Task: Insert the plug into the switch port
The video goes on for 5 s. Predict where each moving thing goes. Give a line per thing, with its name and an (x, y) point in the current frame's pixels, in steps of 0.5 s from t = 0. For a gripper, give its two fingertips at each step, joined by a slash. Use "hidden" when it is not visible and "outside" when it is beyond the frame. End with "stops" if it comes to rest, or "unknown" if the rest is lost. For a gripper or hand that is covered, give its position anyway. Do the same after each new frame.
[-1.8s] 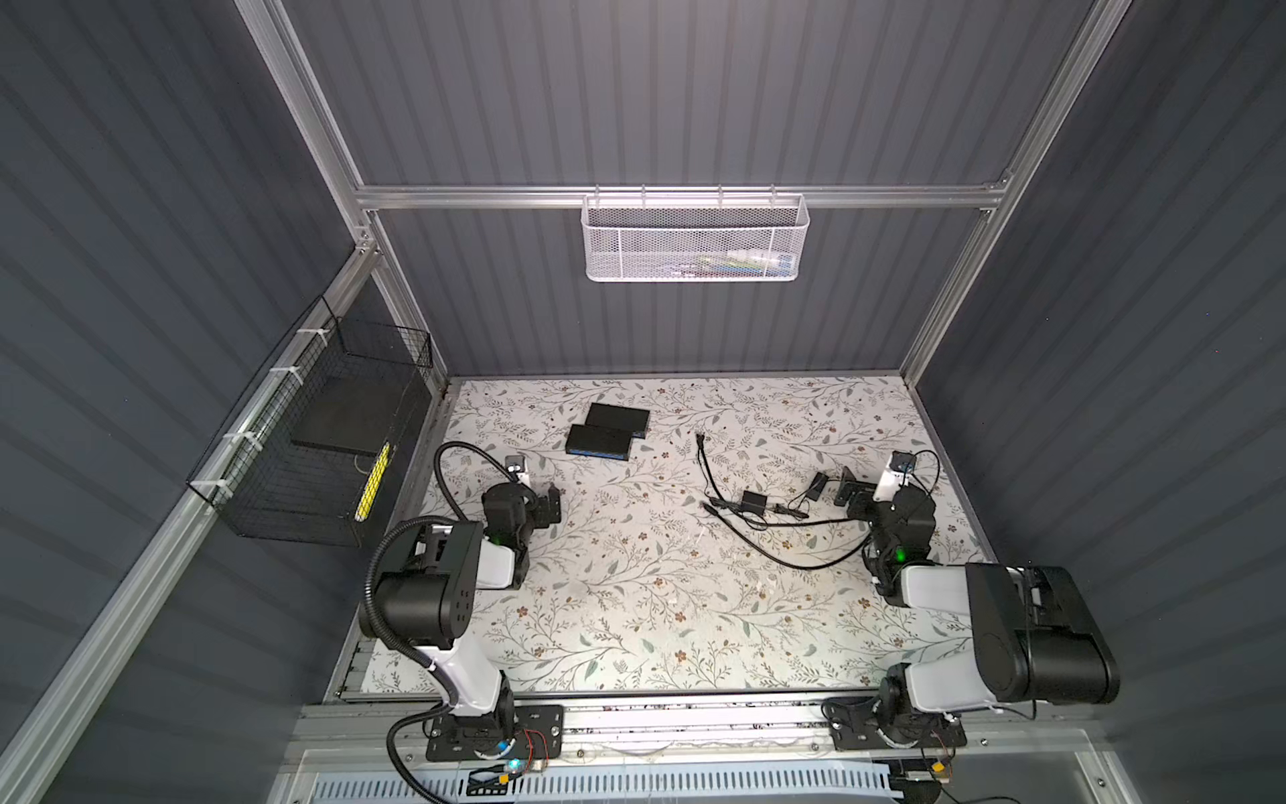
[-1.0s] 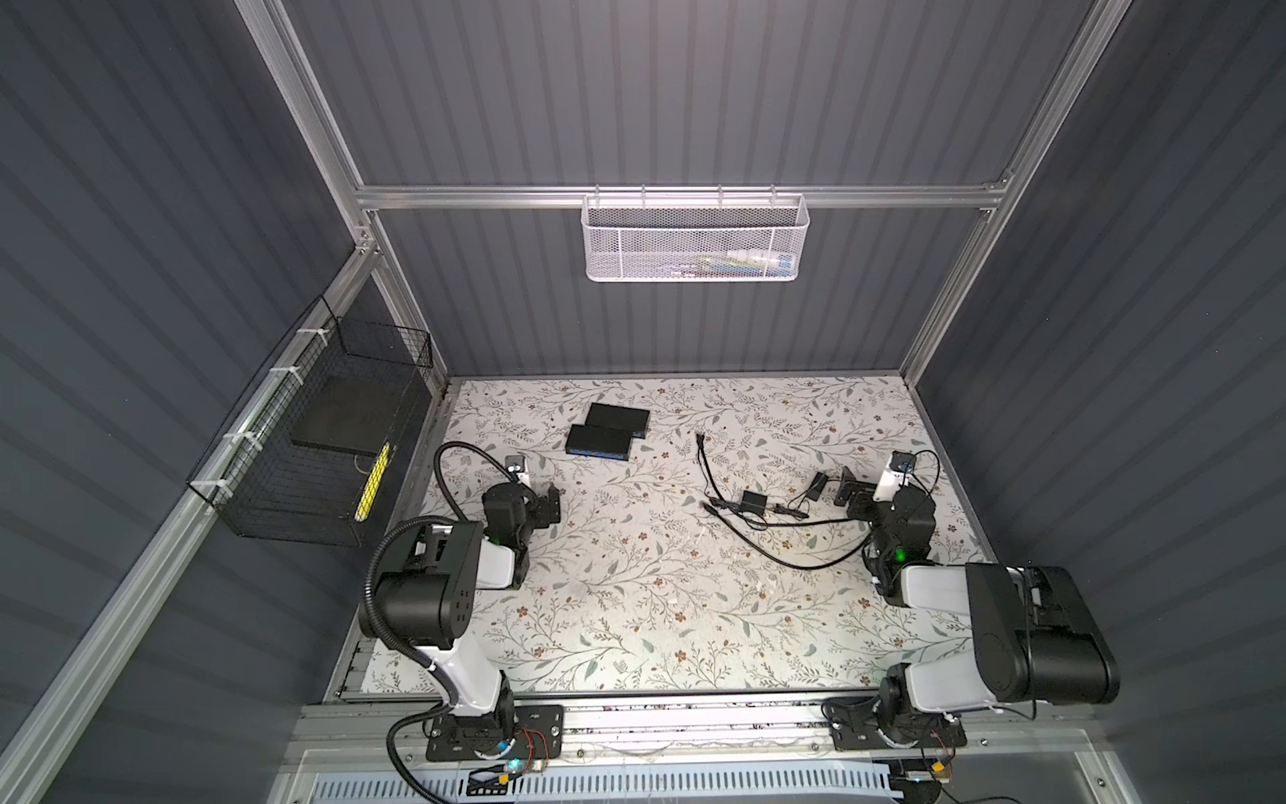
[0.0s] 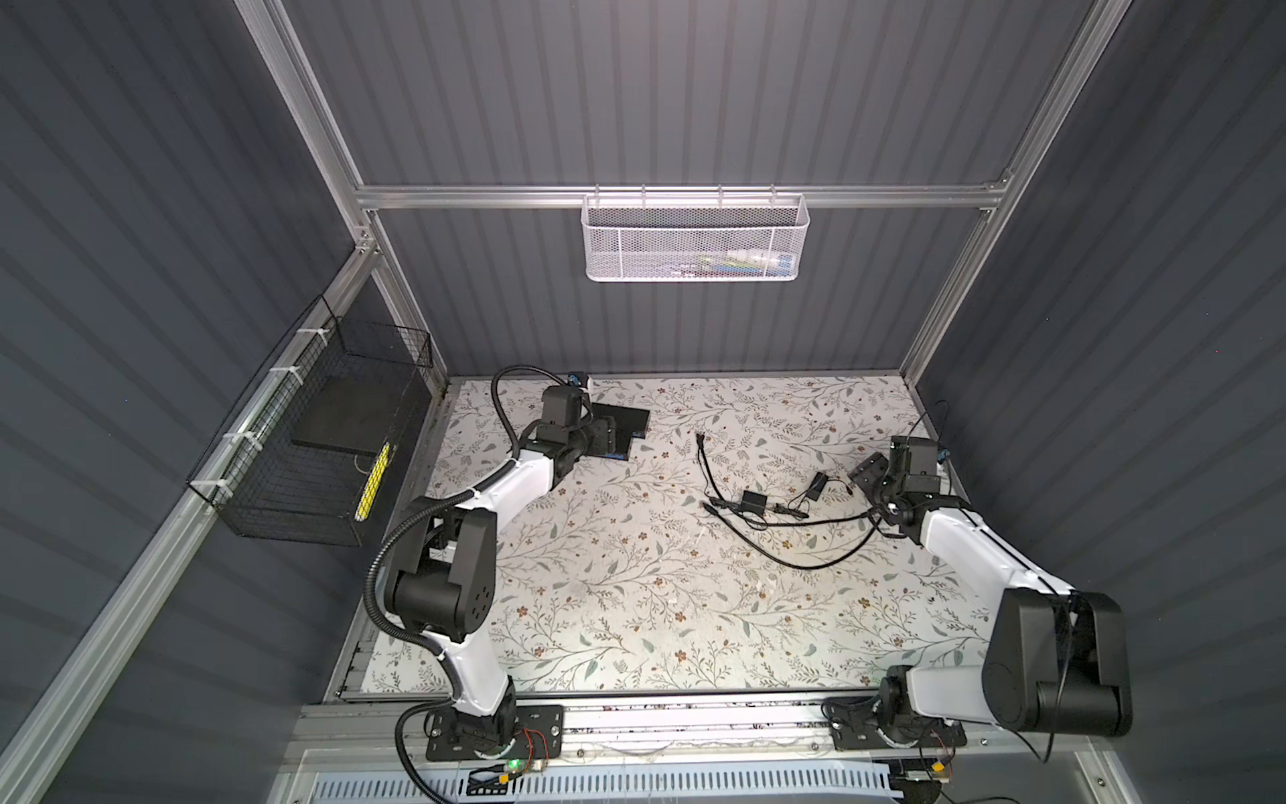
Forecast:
black power adapter with thin cord: (814, 488) (814, 488) (814, 488) (816, 488) (824, 484) (800, 512) (801, 513) (795, 509) (790, 509) stops
robot's left gripper: (580, 425)/(612, 426) (594, 433)/(624, 434) (594, 435)/(624, 438) (595, 428)/(626, 430) (611, 421)/(640, 426) (619, 428)/(646, 434) (651, 440)/(674, 448) (719, 476)/(737, 483) (747, 476)/(759, 483) (755, 470)/(759, 473) (759, 475)/(759, 475)
robot's right gripper: (860, 467)/(883, 494) (843, 471)/(854, 499) (835, 480)/(839, 496) (839, 463)/(839, 463) (843, 429)/(843, 429) (788, 440)/(788, 440) (784, 456)/(784, 456) (761, 454)/(761, 454) (751, 453)/(751, 453) (743, 458)/(743, 458) (758, 454)/(769, 456)

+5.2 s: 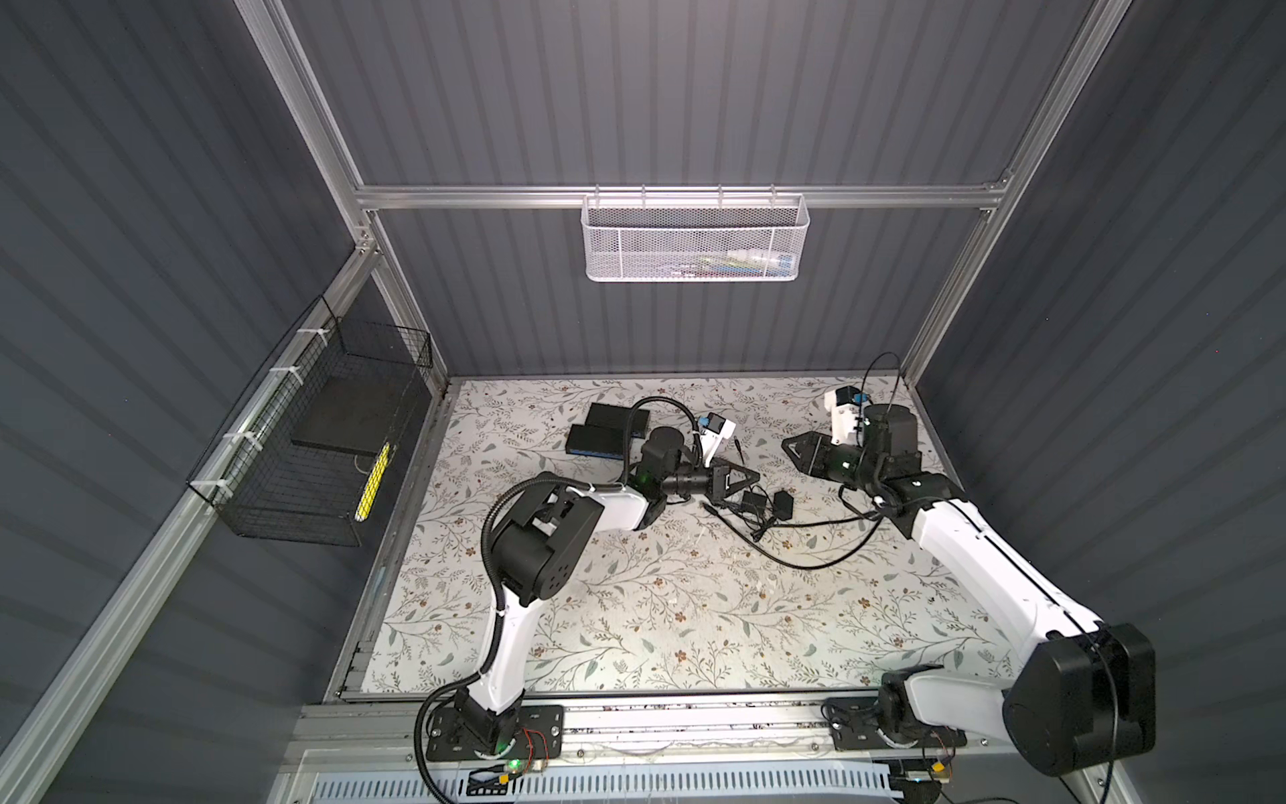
robot's left gripper: (759, 476)/(759, 476) (760, 483)/(760, 483) (760, 487)/(760, 487) (759, 488)/(759, 488) (758, 490)/(759, 490) (758, 489)/(758, 489) (758, 488)/(758, 488) (758, 488)/(758, 488) (751, 483)/(760, 492) (641, 423)/(662, 428) (609, 430)/(635, 432)
robot's right gripper: (781, 444)/(793, 447) (749, 455)/(757, 458) (736, 454)/(743, 456) (734, 455)/(736, 456) (739, 460)/(741, 460) (738, 461)/(744, 462) (738, 459)/(742, 460) (736, 458)/(738, 458) (741, 463)/(742, 464) (754, 456)/(755, 456) (750, 455)/(751, 455)

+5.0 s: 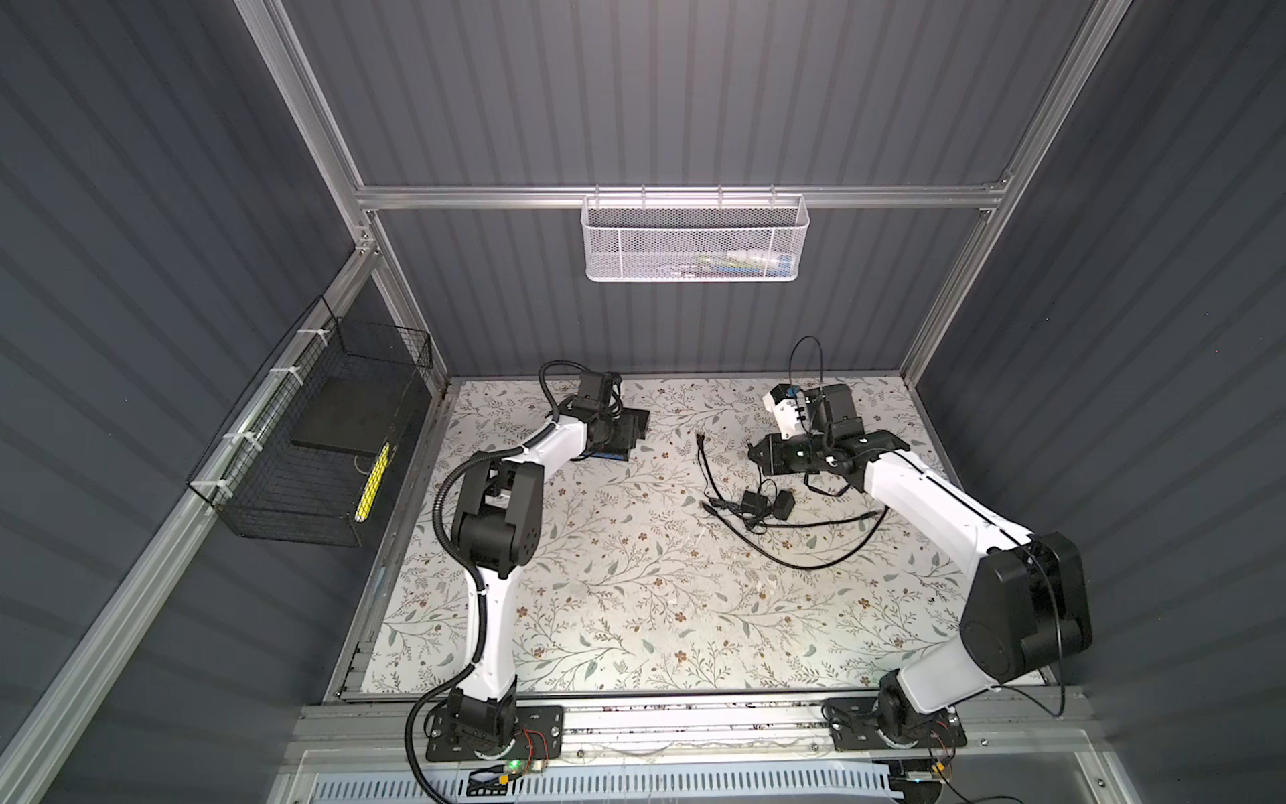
black network switch with blue ports: (597, 442) (597, 442) (596, 458) (594, 471) stops
black power adapter with thin cord: (780, 509) (780, 509) (780, 507) (773, 506) (739, 500) (711, 519) (704, 522) (701, 518) (695, 519) stops
robot's left gripper: (609, 430)/(635, 432) (605, 423)/(629, 426) (610, 423)/(633, 427) (612, 450)/(634, 454) (582, 398)/(608, 401) (560, 435)/(584, 433) (559, 447)/(582, 445) (564, 444)/(586, 442) (567, 448)/(589, 446) stops
robot's right gripper: (750, 455)/(751, 455) (749, 463)/(750, 463) (751, 466)/(752, 465) (765, 441)/(766, 441) (753, 406)/(755, 405) (697, 452)/(698, 452) (656, 489)/(657, 488) (644, 496)/(644, 496) (634, 497)/(635, 497) stops

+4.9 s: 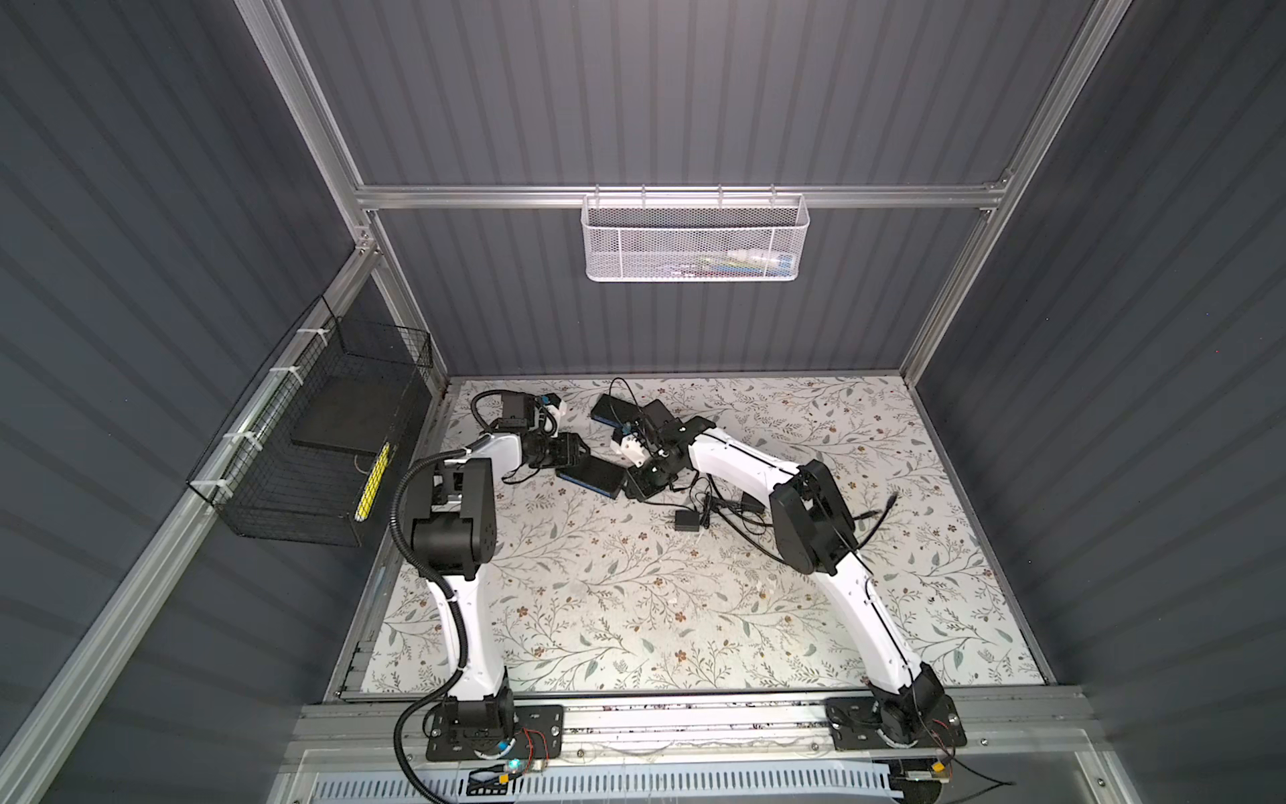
robot's left gripper: (570, 454)/(590, 452) (571, 454)/(591, 452) (576, 447)/(595, 447) (582, 448)/(601, 450) (590, 450)/(609, 454) (598, 453)/(616, 458) (601, 453)/(619, 459) (604, 452)/(622, 458) (606, 449)/(623, 456) (607, 450)/(624, 457) (585, 456)/(605, 458)
robot's right gripper: (626, 497)/(627, 496) (625, 497)/(626, 496) (625, 498)/(626, 498) (628, 498)/(629, 498) (637, 498)/(638, 498) (644, 501)/(645, 500) (646, 500)/(647, 500) (647, 498)/(648, 498) (644, 497)/(644, 497) (643, 496)/(647, 494) (657, 481)/(668, 474)

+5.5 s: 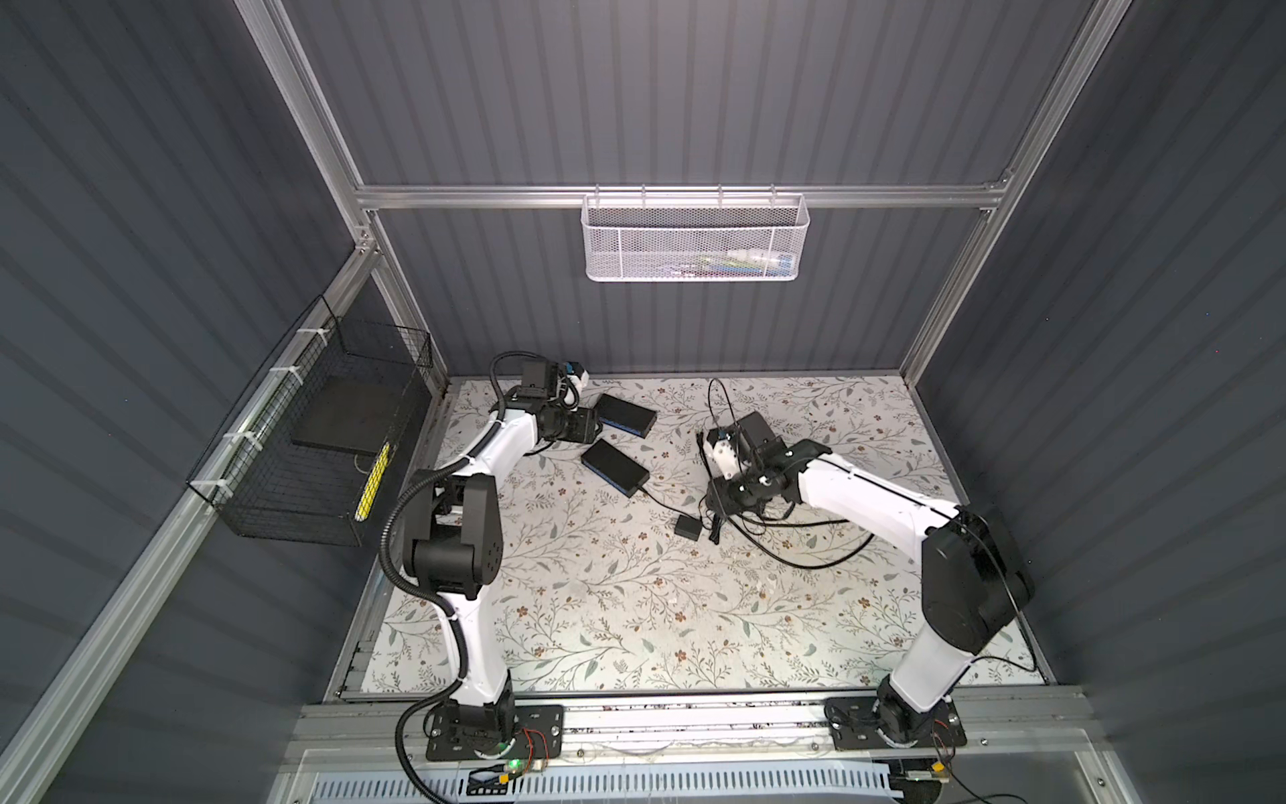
black network switch with blue ports: (615, 468) (615, 468) (613, 472) (605, 477) (592, 493) stops
black power adapter with thin cord: (689, 527) (689, 527) (683, 522) (676, 498) (661, 483) stops
black ethernet cable: (804, 555) (804, 555) (804, 555) (804, 555) (804, 555) (804, 555) (804, 555) (804, 556) (804, 561) (802, 558) (779, 544)
robot's left gripper: (580, 426)/(603, 429) (618, 428)/(638, 434) (616, 437)/(635, 445) (610, 447)/(629, 454) (584, 465)/(604, 470) (582, 455)/(603, 460) (569, 421)/(594, 424) (568, 442)/(590, 438) (571, 446)/(593, 442) (594, 463)/(615, 461) (628, 481)/(647, 482)
robot's right gripper: (707, 506)/(721, 501) (694, 550)/(709, 545) (678, 539)/(693, 534) (677, 512)/(691, 508) (656, 495)/(670, 490) (687, 488)/(702, 482) (724, 517)/(736, 511) (726, 525)/(736, 519) (726, 526)/(730, 524) (730, 511)/(732, 510) (715, 474)/(716, 473)

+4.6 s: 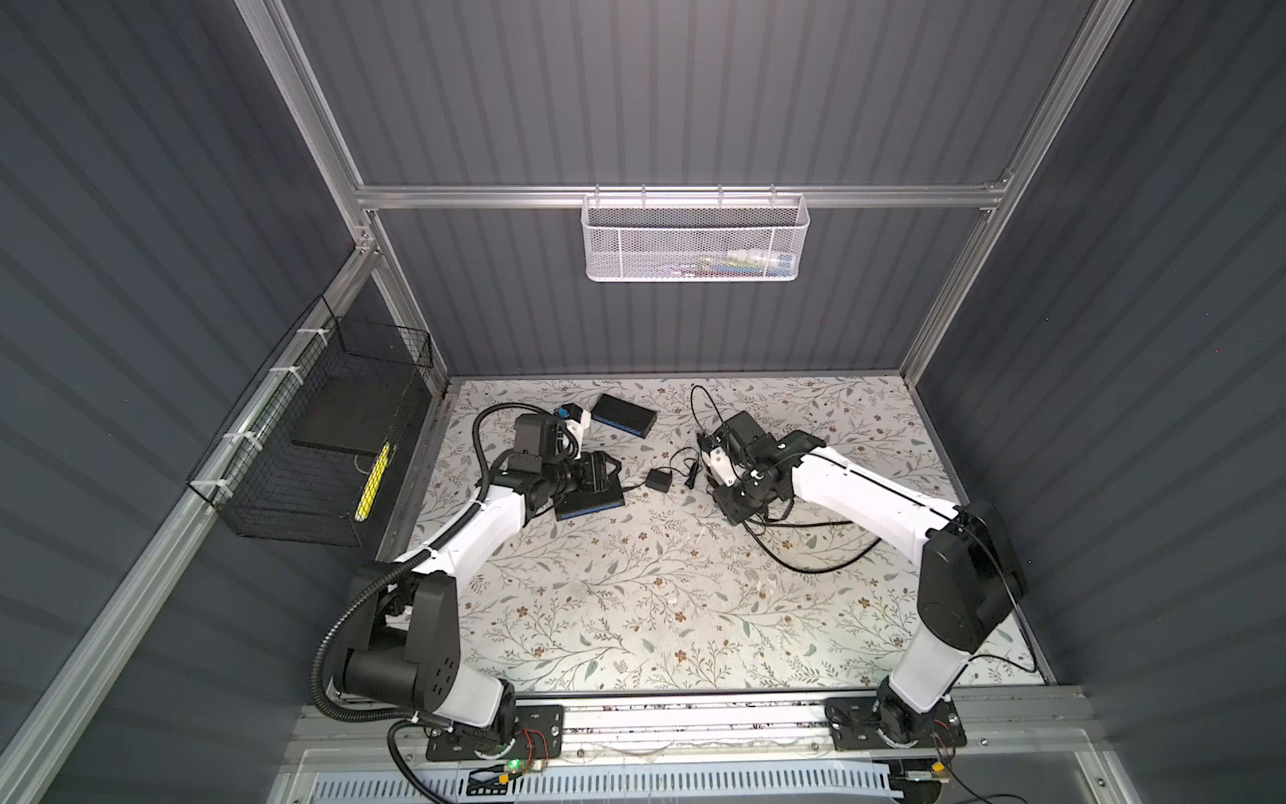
black ethernet cable: (802, 557) (774, 541) (756, 537) (754, 540) (752, 545) (752, 545) (760, 551) stops
robot's left gripper: (596, 467)/(618, 466) (641, 488)/(660, 489) (687, 490)/(704, 493) (698, 494)/(707, 495) (705, 489)/(706, 490) (705, 492)/(706, 492) (717, 493)/(718, 494) stops
robot's right gripper: (730, 508)/(731, 507) (711, 470)/(713, 469) (697, 458)/(699, 458) (697, 463)/(698, 463) (696, 466)/(698, 466) (717, 459)/(730, 459) (715, 452)/(729, 452) (757, 451)/(768, 452) (747, 454)/(761, 456) (714, 440)/(728, 441) (710, 440)/(721, 441)

